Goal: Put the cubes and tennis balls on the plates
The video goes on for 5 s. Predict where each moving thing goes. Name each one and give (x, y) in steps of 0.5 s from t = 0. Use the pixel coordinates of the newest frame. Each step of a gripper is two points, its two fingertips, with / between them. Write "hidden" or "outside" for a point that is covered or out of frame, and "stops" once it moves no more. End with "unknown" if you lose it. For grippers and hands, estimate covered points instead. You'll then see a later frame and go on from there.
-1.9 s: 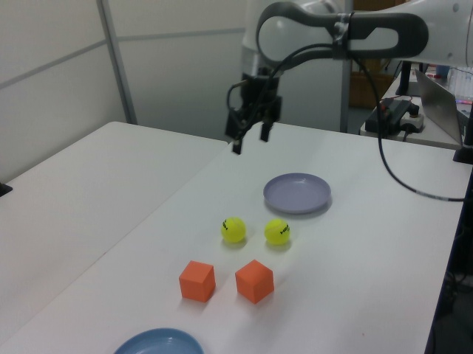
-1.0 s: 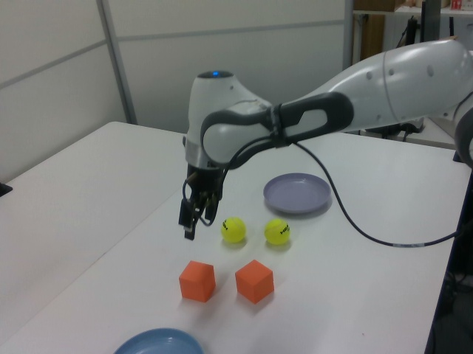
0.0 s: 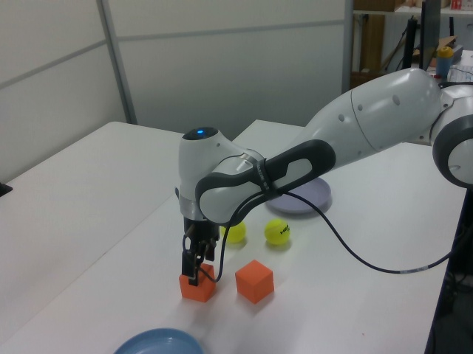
orange cube: (197, 281) (197, 282) (188, 285) (159, 316) (160, 346) (161, 353) stops
gripper: (209, 262)/(193, 285) (206, 269)/(191, 292) (194, 277)/(183, 293) (168, 303)/(155, 324) (166, 337)/outside (171, 329)/outside (202, 260)/(172, 285) (256, 229)/(225, 248) (276, 243)/(248, 261) (271, 258)/(244, 276) (267, 265)/(240, 284)

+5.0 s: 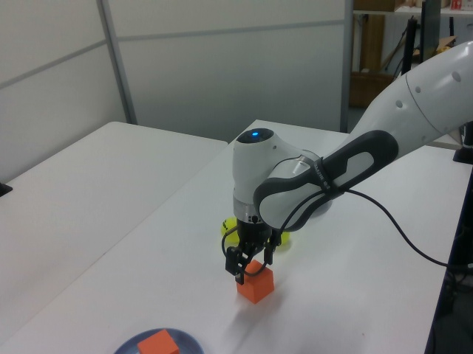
orange cube: (254, 281) (255, 282) (235, 271) (188, 274) (168, 310) (165, 331) (165, 335) (162, 332) stops
gripper: (267, 264)/(240, 283) (268, 278)/(246, 295) (248, 267)/(230, 280) (196, 267)/(176, 281) (179, 305)/(158, 323) (175, 324)/(155, 343) (177, 327)/(152, 349) (167, 300)/(134, 325) (209, 234)/(178, 256) (259, 201)/(235, 219) (281, 204)/(259, 219)

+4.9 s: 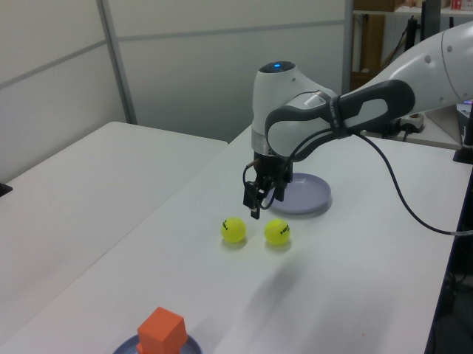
yellow tennis ball: (277, 232) (277, 232) (279, 230) (282, 221) (288, 187) (291, 182) (292, 189) stops
gripper: (278, 201)/(255, 217) (289, 208)/(269, 223) (289, 223)/(269, 239) (289, 222)/(275, 233) (297, 181)/(281, 188) (301, 182)/(285, 188) (298, 174)/(276, 183) (261, 185)/(239, 192) (251, 212)/(230, 221) (247, 226)/(229, 235) (237, 232)/(222, 240)

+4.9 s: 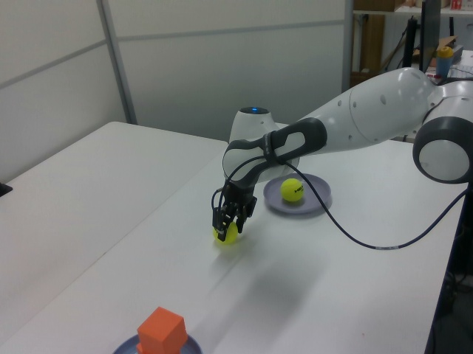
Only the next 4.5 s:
yellow tennis ball: (225, 232) (244, 202) (291, 167) (302, 172) (298, 177) stops
gripper: (237, 233)/(222, 240) (259, 196)/(243, 202) (303, 170)/(286, 174) (312, 174)/(296, 179) (303, 171)/(280, 178) (288, 145)/(264, 152) (277, 144)/(253, 154) (282, 137)/(258, 147) (287, 136)/(262, 145) (284, 143)/(260, 154)

